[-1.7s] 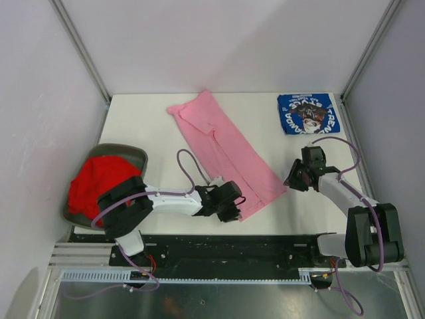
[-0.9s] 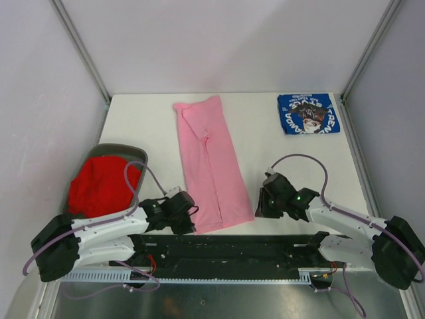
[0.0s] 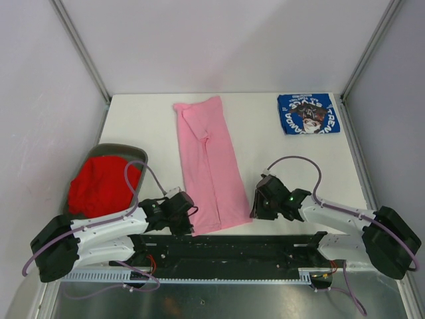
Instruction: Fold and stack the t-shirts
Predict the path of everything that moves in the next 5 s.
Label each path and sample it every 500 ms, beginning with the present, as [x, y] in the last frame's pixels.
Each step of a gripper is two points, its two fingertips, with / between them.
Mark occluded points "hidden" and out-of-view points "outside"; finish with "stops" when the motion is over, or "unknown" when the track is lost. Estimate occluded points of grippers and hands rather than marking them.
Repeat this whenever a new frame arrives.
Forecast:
pink t-shirt: [211, 165] [211, 165] [211, 169] [209, 160] [208, 150] [208, 145] [208, 143] stops
robot's left gripper: [192, 231]/[192, 230] [192, 231]/[192, 231] [192, 232]/[192, 232] [189, 211]/[189, 211] [187, 173]/[187, 173] [186, 156]/[186, 156] [185, 150]/[185, 150] [184, 147]/[184, 147] [176, 143]/[180, 140] [194, 155]/[194, 155] [190, 145]/[190, 145]
robot's right gripper: [251, 216]/[256, 217] [248, 219]/[253, 219] [249, 225]/[249, 225] [239, 194]/[239, 194] [233, 158]/[233, 158] [228, 146]/[228, 146] [231, 143]/[231, 143] [230, 141]/[230, 141] [228, 139]/[233, 139] [208, 151]/[210, 150] [207, 147]/[211, 146]

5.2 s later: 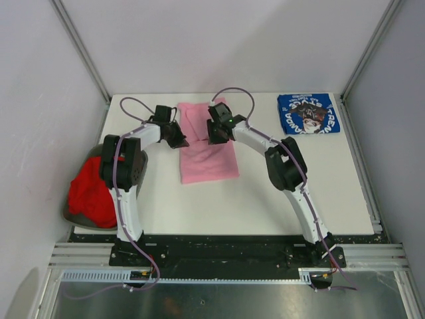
robot's left gripper: [188, 145]/[188, 145] [187, 145]/[187, 145] [180, 140]/[183, 138] [193, 162]/[193, 162] [193, 175]/[193, 175] [190, 180]/[190, 180] [189, 182]/[189, 182] [188, 183]/[188, 182] [181, 187]/[183, 185] [182, 186]/[185, 183] [184, 184]/[186, 182]
robot's right gripper: [211, 143]/[215, 143] [220, 138]/[226, 138] [223, 137]/[230, 137] [229, 149]/[236, 150] [234, 167]/[240, 168] [234, 170]/[241, 171] [235, 174]/[240, 175] stops

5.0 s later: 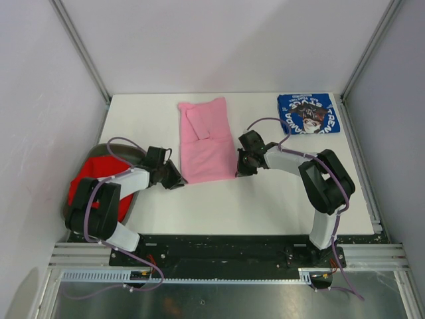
pink t-shirt: [207, 141] [210, 148] [221, 169] [221, 165] [221, 158] [223, 143] [222, 140] [217, 138] [218, 140] [221, 164] [221, 185]
robot's left gripper: [184, 184]/[186, 182] [185, 189]/[185, 189] [192, 210]/[192, 210] [191, 213]/[191, 213] [188, 163]/[188, 163] [194, 124]/[194, 124] [194, 125]/[194, 125] [188, 127]/[188, 127] [189, 128]/[189, 128] [197, 149]/[197, 149] [192, 164]/[192, 164]
robot's right gripper: [237, 175]/[237, 175] [241, 182]/[241, 182] [254, 206]/[254, 206] [258, 208]/[258, 208] [255, 160]/[255, 160] [246, 121]/[246, 121] [244, 120]/[248, 122] [238, 120]/[248, 123] [226, 138]/[235, 139] [237, 168]/[246, 169] [241, 193]/[251, 193]

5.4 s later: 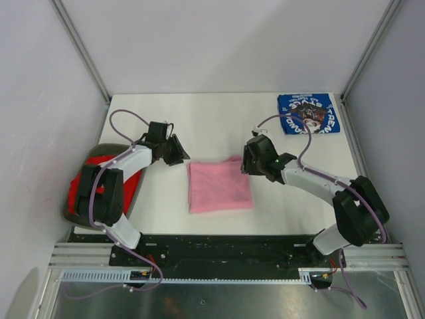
pink t-shirt: [220, 185] [220, 185] [220, 185] [217, 185] [214, 184] [211, 180] [210, 175] stops
robot's left gripper: [184, 161]/[189, 158] [186, 162]/[193, 159] [192, 162]/[194, 161] [188, 159]/[188, 159] [177, 171]/[177, 171] [179, 164]/[179, 164] [190, 151]/[193, 150] [186, 149]/[192, 148] [203, 182]/[204, 182] [204, 184]/[205, 184] [206, 185]/[208, 185]
robot's right gripper: [242, 168]/[251, 169] [244, 164]/[250, 164] [245, 163]/[246, 163] [245, 160]/[245, 160] [235, 161]/[243, 162] [241, 156]/[250, 158] [232, 162]/[240, 162] [232, 156]/[235, 157] [236, 162]/[239, 162] [238, 158]/[242, 158] [234, 163]/[236, 163]

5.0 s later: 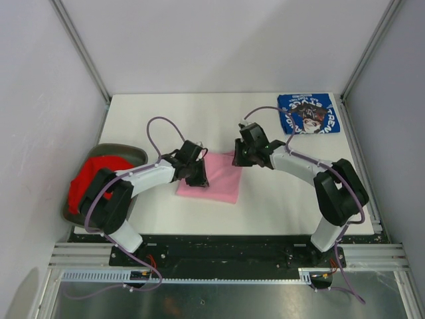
blue printed t-shirt: [308, 114] [308, 114] [308, 114] [308, 114] [308, 114] [306, 116] [299, 124] [285, 135] [280, 140] stops
robot's left gripper: [206, 185]/[208, 185] [206, 182]/[209, 181] [209, 179]/[212, 179] [210, 180]/[212, 179] [210, 181]/[212, 181] [210, 181]/[212, 181] [205, 185]/[208, 185] [196, 192]/[199, 191] [181, 189]/[186, 186] [179, 192]/[185, 189] [179, 192]/[184, 189]
robot's right gripper: [234, 163]/[236, 163] [250, 162]/[254, 163] [282, 135]/[286, 137] [286, 129]/[290, 131] [287, 131]/[291, 133] [289, 133]/[290, 133] [285, 143]/[285, 143] [261, 160]/[261, 160] [243, 155]/[252, 157] [235, 165]/[246, 166] [235, 156]/[245, 157]

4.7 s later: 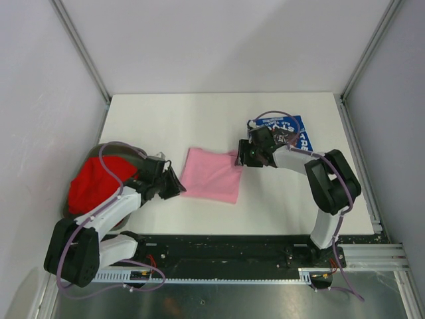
pink t-shirt: [211, 175] [211, 175] [211, 175] [211, 175] [211, 175] [211, 176] [215, 177] [221, 172] [237, 155] [264, 134] [276, 127]
robot's left gripper: [179, 192]/[185, 189] [178, 193]/[184, 189] [177, 194]/[186, 189] [178, 192]/[187, 187] [179, 191]/[187, 187] [181, 189]/[185, 187] [186, 186]/[186, 186] [194, 179]/[194, 179] [212, 165]/[212, 165] [246, 147]/[246, 147] [262, 141]/[262, 141]
robot's right gripper: [236, 164]/[247, 165] [233, 156]/[243, 157] [229, 156]/[238, 156] [230, 155]/[240, 156] [233, 155]/[242, 156] [233, 157]/[239, 158] [240, 160]/[240, 160] [244, 154]/[244, 154] [257, 135]/[257, 135] [280, 105]/[280, 105] [290, 102]/[290, 102]

